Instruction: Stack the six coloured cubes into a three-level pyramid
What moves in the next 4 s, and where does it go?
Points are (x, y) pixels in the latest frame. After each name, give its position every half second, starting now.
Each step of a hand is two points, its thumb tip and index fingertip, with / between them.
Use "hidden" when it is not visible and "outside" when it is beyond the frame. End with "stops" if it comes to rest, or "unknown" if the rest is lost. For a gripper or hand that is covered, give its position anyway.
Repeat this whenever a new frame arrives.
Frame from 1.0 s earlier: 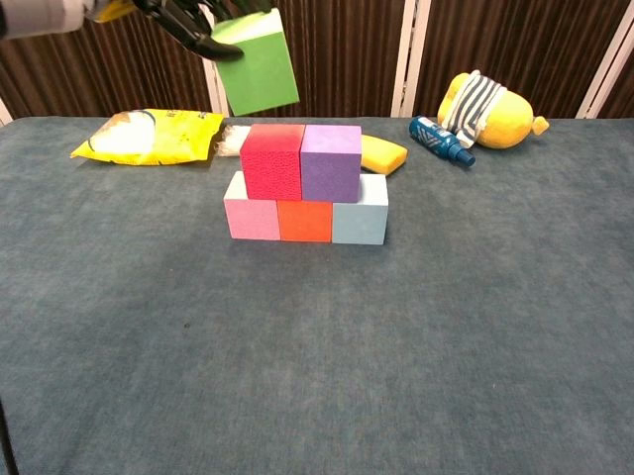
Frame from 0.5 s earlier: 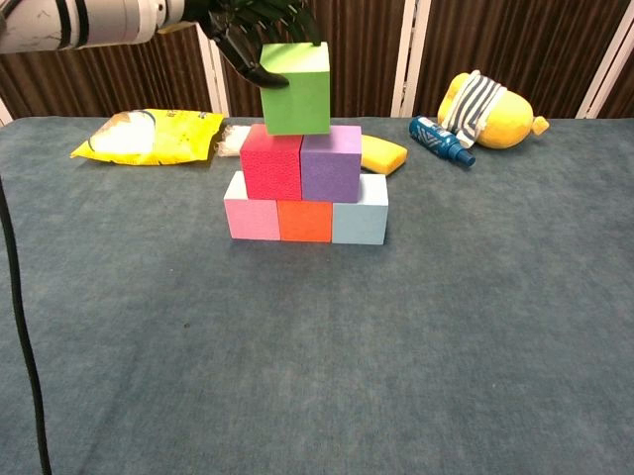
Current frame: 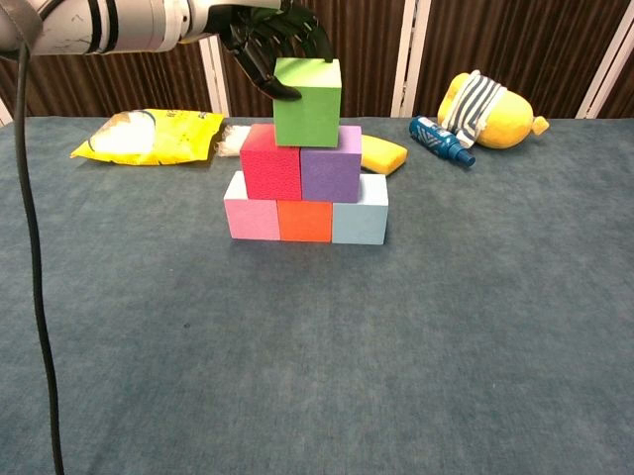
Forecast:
green cube: (308, 102) (302, 104) (298, 103) (296, 106) stops
black five-fingered robot hand: (299, 96)/(329, 61) (295, 97)/(325, 63) (291, 95)/(320, 62) (288, 98)/(318, 66) (286, 101)/(316, 66) (285, 101)/(318, 56) (263, 97)/(301, 36) (173, 53)/(203, 6) outside

